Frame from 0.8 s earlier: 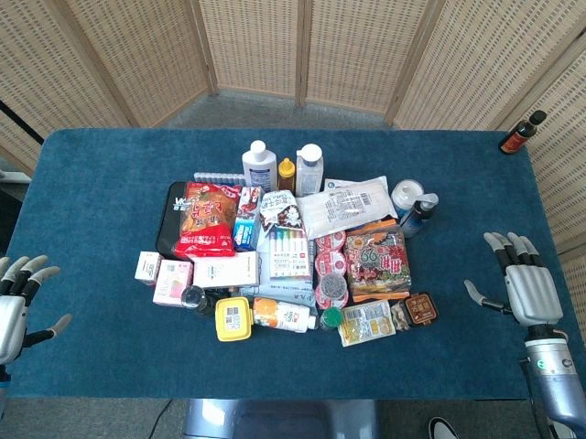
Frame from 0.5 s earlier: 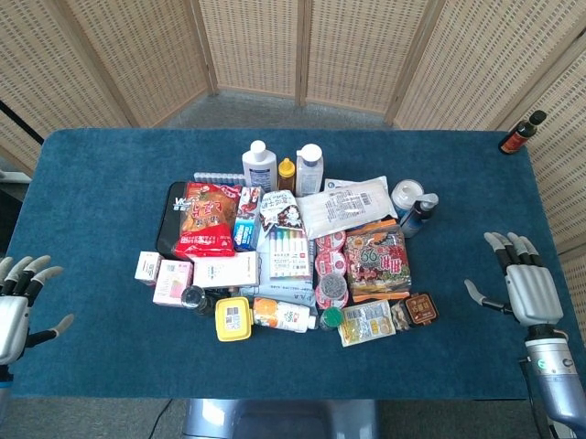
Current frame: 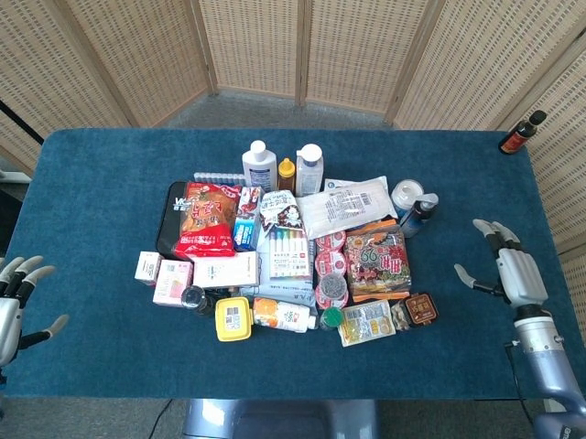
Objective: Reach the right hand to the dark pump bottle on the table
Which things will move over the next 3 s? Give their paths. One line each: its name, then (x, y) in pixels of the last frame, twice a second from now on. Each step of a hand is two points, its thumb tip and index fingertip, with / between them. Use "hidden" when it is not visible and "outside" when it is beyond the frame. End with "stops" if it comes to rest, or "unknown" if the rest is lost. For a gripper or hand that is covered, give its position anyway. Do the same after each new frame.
dark pump bottle: (418, 216) (418, 216) (418, 216) (418, 216) (420, 215) (428, 217) (432, 209)
left hand: (68, 316)/(55, 268) (61, 318)/(46, 270) (58, 319)/(42, 271) (51, 322)/(33, 273) (43, 325)/(23, 277) (41, 325)/(22, 278) (47, 323)/(29, 277)
right hand: (456, 265)/(474, 220) (441, 249)/(457, 207) (428, 236)/(443, 197) (415, 226)/(430, 189) (411, 221)/(422, 188) (421, 220)/(428, 197) (427, 213)/(433, 192)

